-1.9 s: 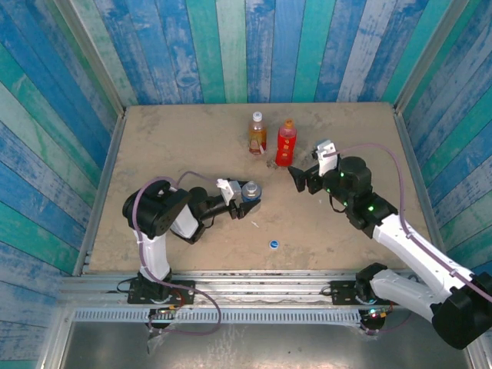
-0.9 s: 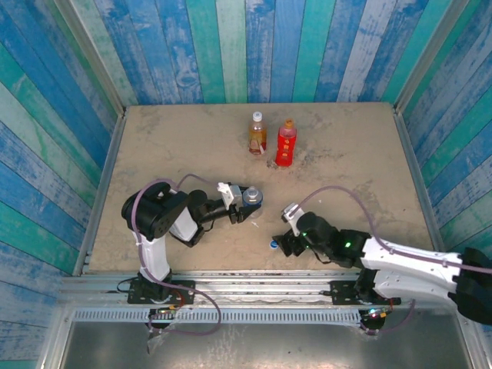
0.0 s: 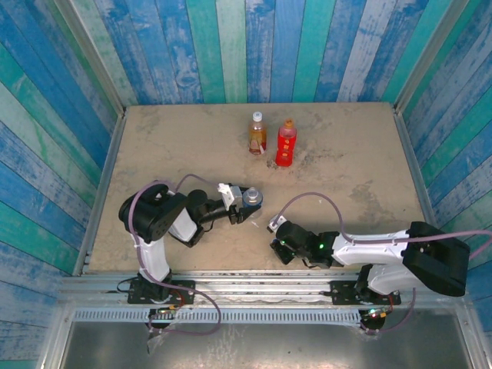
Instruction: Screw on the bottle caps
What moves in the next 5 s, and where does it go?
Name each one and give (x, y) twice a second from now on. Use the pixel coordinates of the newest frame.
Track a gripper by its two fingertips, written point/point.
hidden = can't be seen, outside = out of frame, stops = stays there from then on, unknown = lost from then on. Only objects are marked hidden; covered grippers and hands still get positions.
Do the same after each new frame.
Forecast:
blue and white bottle cap: hidden hidden hidden (272, 239) (265, 217) (256, 192) stops
robot's right gripper: (272, 245)/(279, 239) (272, 244)/(278, 238) (270, 244)/(277, 238) (273, 243)/(278, 238) (261, 219)/(267, 213) (254, 196)/(260, 190) (251, 192)/(257, 187) (251, 191)/(257, 187) (251, 193)/(258, 188) (251, 193)/(258, 188) (252, 199)/(263, 191)

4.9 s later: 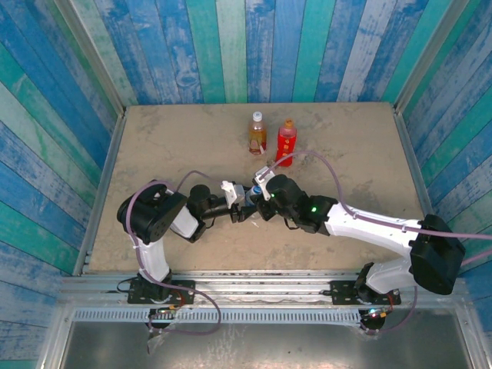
robot's right gripper: (252, 197)/(261, 190) (254, 192)/(269, 181) (256, 189)/(266, 183) (254, 183)/(262, 180) (259, 186)/(266, 183) (264, 189)/(274, 185) (250, 191)/(263, 182) (254, 192)/(260, 188) (258, 196)/(262, 189) (255, 198)/(260, 192) (250, 198)/(263, 185)

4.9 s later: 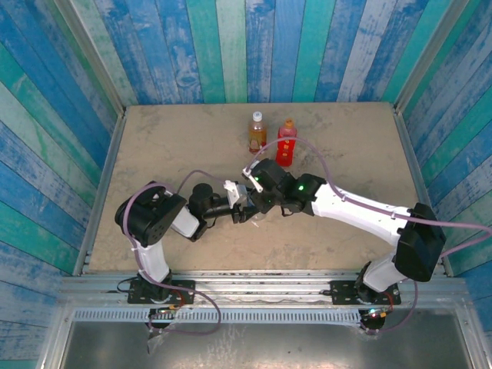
blue and white bottle cap: hidden (260, 191) (261, 192) (261, 194) hidden (260, 195) (262, 198) (264, 199) (267, 199) (270, 200) (271, 204)
robot's left gripper: (258, 192)/(263, 207) (261, 193)/(265, 208) (262, 196)/(265, 211) (262, 196)/(265, 212) (258, 194)/(263, 209) (264, 200)/(265, 215) (266, 200)/(266, 217) (264, 186)/(269, 202) (259, 169)/(270, 183) (267, 194)/(270, 212) (268, 201)/(269, 219)
robot's right gripper: (251, 196)/(261, 188) (266, 186)/(277, 172) (258, 201)/(261, 188) (258, 200)/(261, 193) (254, 199)/(265, 191) (266, 200)/(269, 183) (260, 202)/(260, 194) (261, 189)/(263, 182) (261, 172)/(271, 167) (277, 204)/(281, 181) (274, 211)/(270, 193)

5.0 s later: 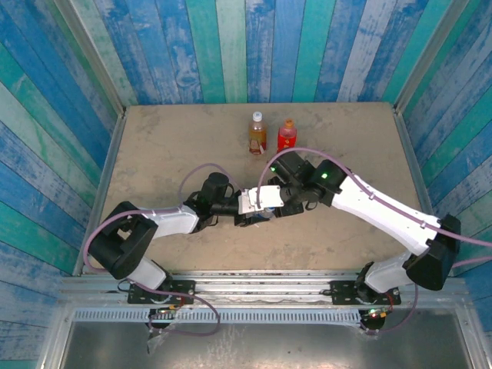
robot's right gripper: (274, 211)/(270, 193) (272, 210)/(270, 202) (267, 206)/(269, 199) (264, 207)/(275, 196) (277, 213)/(273, 195) (272, 211)/(269, 200) (270, 210)/(270, 202) (266, 206)/(276, 200) (272, 213)/(270, 195) (272, 209)/(270, 200) (269, 204)/(271, 196)

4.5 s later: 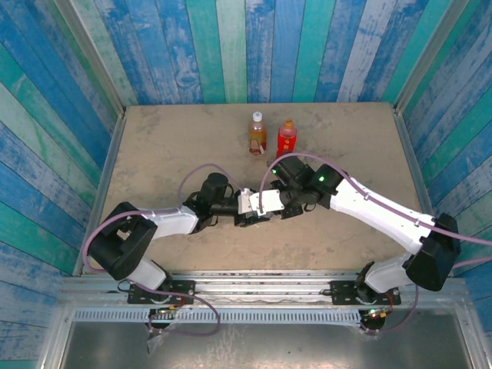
robot's right gripper: (272, 209)/(270, 201) (268, 203)/(271, 196) (268, 204)/(277, 190) (274, 209)/(270, 192) (271, 211)/(269, 202) (269, 204)/(274, 199) (272, 205)/(281, 192) (273, 212)/(271, 199) (270, 209)/(270, 201) (269, 210)/(275, 196) (260, 207)/(266, 194)

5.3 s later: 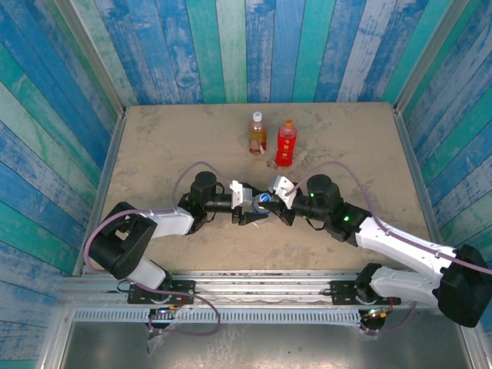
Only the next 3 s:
blue and white bottle cap: (264, 198) (262, 186) (260, 173) (259, 165) stops
clear bottle with blue label: (262, 206) (261, 196) (260, 185) (260, 179) stops
robot's left gripper: (267, 196)/(268, 216) (247, 184)/(260, 206) (238, 185)/(254, 203) (218, 161)/(239, 175) (171, 159)/(198, 162) (154, 172)/(180, 171) (154, 164)/(180, 163)
robot's right gripper: (260, 203)/(263, 195) (266, 172)/(272, 167) (257, 164)/(266, 159) (280, 152)/(307, 140) (338, 166)/(367, 163) (333, 169)/(360, 167) (333, 166)/(360, 164)

